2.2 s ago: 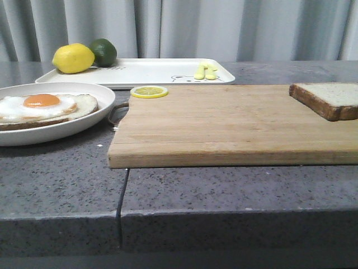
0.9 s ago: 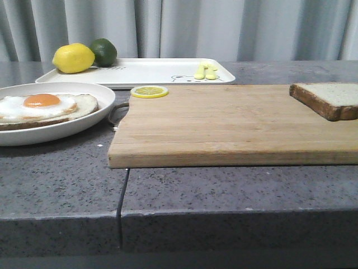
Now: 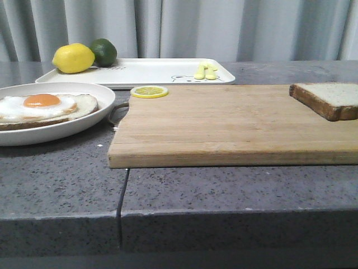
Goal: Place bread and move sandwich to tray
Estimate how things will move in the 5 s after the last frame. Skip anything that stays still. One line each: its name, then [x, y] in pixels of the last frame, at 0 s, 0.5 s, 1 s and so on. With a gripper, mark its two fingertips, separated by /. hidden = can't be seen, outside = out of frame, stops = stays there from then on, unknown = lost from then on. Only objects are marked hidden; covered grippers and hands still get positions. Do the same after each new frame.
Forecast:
plain bread slice: [333, 100] [332, 100] [333, 87] [255, 0] [139, 7] [64, 41] [40, 71] [44, 83] [47, 86] [47, 86] [49, 88]
robot's right gripper: outside outside outside outside outside [101, 20]/[108, 32] [64, 50]/[72, 60] [64, 63]/[79, 83] [61, 57]/[85, 89] [61, 45]/[93, 84] outside/[117, 38]

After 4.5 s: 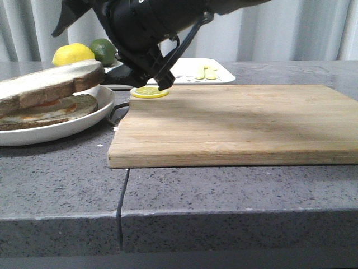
plain bread slice: [47, 86] [49, 88] [52, 90] stops
robot's right gripper: [61, 45]/[93, 84] outside/[117, 38] outside outside outside outside outside outside outside stops

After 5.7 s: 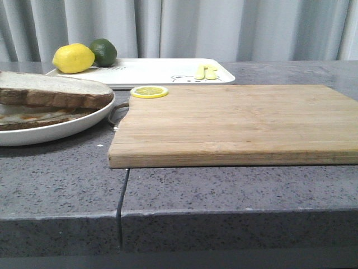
plain bread slice: [53, 91] [51, 91] [53, 86] [74, 28] [108, 10] [135, 29] [150, 47] [152, 56] stops
round white plate: [42, 114] [41, 115] [42, 109] [60, 48] [92, 24] [126, 45] [142, 60] [144, 67] stops
bread slice with fried egg: [44, 112] [42, 112] [43, 106] [60, 43] [95, 21] [127, 42] [143, 59] [146, 67] stops
robot's left gripper: outside outside outside outside [48, 19]/[49, 18] [96, 47]/[97, 46] [110, 61]/[111, 61] [109, 72]/[110, 72] [108, 72]/[109, 72] [103, 76]/[116, 66] [97, 69]/[112, 58]

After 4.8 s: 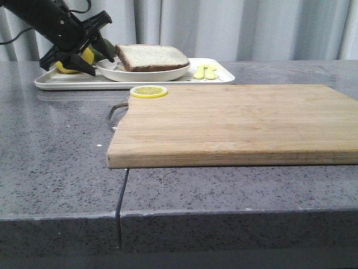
robot's left gripper: [101, 75]/[116, 64] [88, 49]/[105, 39] outside outside outside outside outside outside outside outside outside

